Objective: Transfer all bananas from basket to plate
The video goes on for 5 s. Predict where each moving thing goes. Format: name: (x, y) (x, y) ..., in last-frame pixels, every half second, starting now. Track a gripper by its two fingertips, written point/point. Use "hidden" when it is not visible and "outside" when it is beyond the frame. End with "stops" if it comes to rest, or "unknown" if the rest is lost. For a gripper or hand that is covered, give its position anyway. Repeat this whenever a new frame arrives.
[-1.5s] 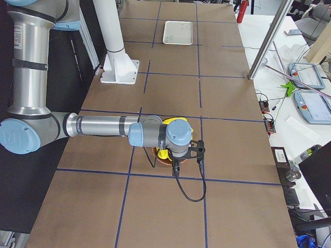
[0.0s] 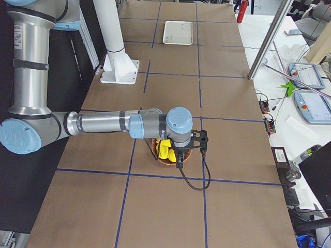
yellow banana: hidden hidden hidden (172, 122) (172, 122) (172, 122) (173, 118) (174, 114) (179, 102) (188, 78) (187, 58)
robot's left gripper: outside outside outside outside outside outside outside outside outside outside/(196, 0) (200, 11)/(202, 11)
robot's right gripper: (181, 145)/(180, 164) (185, 125)/(187, 141) (180, 110)/(181, 124) (168, 112)/(171, 125) (166, 113)/(169, 125) (166, 115)/(169, 126) (166, 117)/(169, 125) (169, 116)/(170, 121) (173, 103)/(174, 108) (184, 73)/(184, 78) (179, 52)/(179, 57)

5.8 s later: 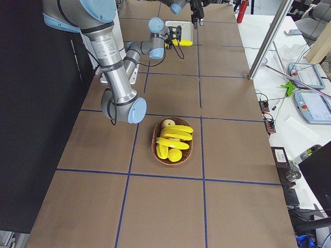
yellow banana: (179, 43) (179, 42) (179, 41) (179, 41) (181, 38) (184, 33) (187, 29) (187, 25) (185, 24) (183, 23) (182, 25)
robot's left gripper: (196, 29)/(201, 26) (190, 38)/(195, 35) (185, 42)/(190, 39) (183, 44)/(188, 41) (184, 44)/(186, 43) (185, 44)/(187, 43) (192, 35)/(194, 35) (190, 25)/(191, 26) (188, 23)/(189, 24) (186, 24)/(187, 26) (185, 25)/(186, 27)
robot's right gripper: (173, 40)/(173, 45) (172, 38)/(172, 43) (172, 38)/(172, 43) (172, 38)/(172, 42) (173, 37)/(173, 42) (172, 31)/(172, 45) (177, 35)/(176, 49) (184, 48)/(183, 61) (185, 52)/(183, 65) stops

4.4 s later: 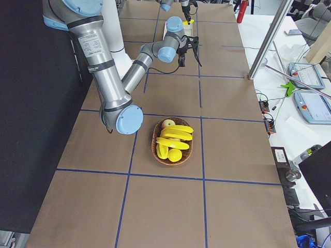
yellow banana: (173, 144) (173, 144) (173, 144) (173, 144) (173, 144) (173, 144) (173, 144) (173, 144) (173, 144) (173, 144) (177, 135)
robot's left gripper: (187, 23)/(188, 25) (185, 25)/(186, 27) (185, 22)/(186, 26) (188, 17)/(187, 21) stops
robot's right gripper: (185, 53)/(183, 66) (185, 53)/(183, 66) (186, 58)/(185, 71) (181, 86)/(182, 99) (170, 115)/(170, 129) (169, 131)/(167, 147) (170, 135)/(166, 150) (167, 135)/(164, 150) (167, 135)/(164, 148) (165, 138)/(164, 145) (167, 138)/(165, 144)

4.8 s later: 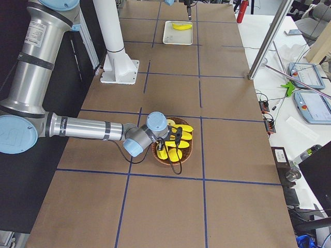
yellow banana: (173, 144) (182, 125) (192, 106) (199, 88) (194, 74) (189, 60) (188, 58) (187, 56) (187, 55) (189, 52) (187, 41)
robot's left gripper: (189, 17)/(189, 20) (189, 17)/(189, 20) (191, 21)/(191, 24) (193, 32)/(196, 33) (191, 41)/(195, 40) (190, 48)/(195, 46) (188, 53)/(194, 51) (185, 57)/(191, 55) (187, 58)/(189, 58) (190, 56)/(192, 55) (194, 41)/(196, 42)
robot's right gripper: (165, 138)/(163, 145) (171, 132)/(169, 138) (182, 111)/(181, 117) (189, 84)/(189, 90) (184, 66)/(185, 71) (179, 58)/(179, 63) (178, 56)/(178, 61) (177, 55)/(178, 60) (177, 54)/(178, 60) (176, 50)/(177, 62) (175, 48)/(175, 60)

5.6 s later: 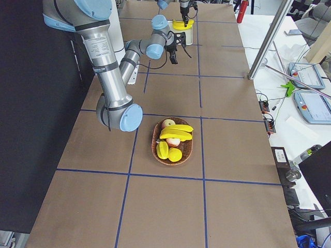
yellow banana: (183, 24) (183, 27) (183, 31) stops
robot's right gripper: (176, 51)/(176, 63) (176, 53)/(177, 64) (177, 54)/(177, 65) (177, 65)/(178, 77) (174, 88)/(176, 100) (171, 115)/(175, 128) (171, 130)/(174, 143) (171, 127)/(172, 141) (169, 127)/(170, 140) (168, 130)/(169, 142) (168, 130)/(169, 142)

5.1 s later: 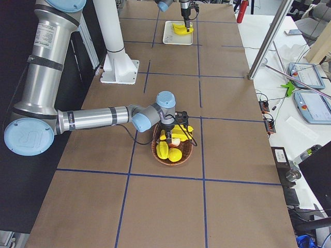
yellow banana: (176, 136) (176, 136) (176, 136) (176, 136) (176, 136) (176, 136) (176, 137) (180, 132) (189, 121) (194, 106) (191, 79)
robot's left gripper: (185, 28)/(187, 32) (185, 28)/(187, 32) (185, 28)/(187, 32) (185, 28)/(187, 32) (185, 28)/(187, 32) (186, 28)/(187, 32) (186, 28)/(187, 32) (186, 28)/(187, 32) (186, 28)/(188, 33) (186, 30)/(188, 35) (189, 36)/(192, 38)
robot's right gripper: (168, 130)/(169, 142) (168, 129)/(170, 141) (168, 129)/(169, 141) (168, 130)/(169, 142) (167, 131)/(168, 142) (167, 132)/(168, 142) (167, 134)/(168, 142) (168, 134)/(168, 140) (171, 131)/(172, 138) (188, 104)/(189, 110) (188, 73)/(188, 78)

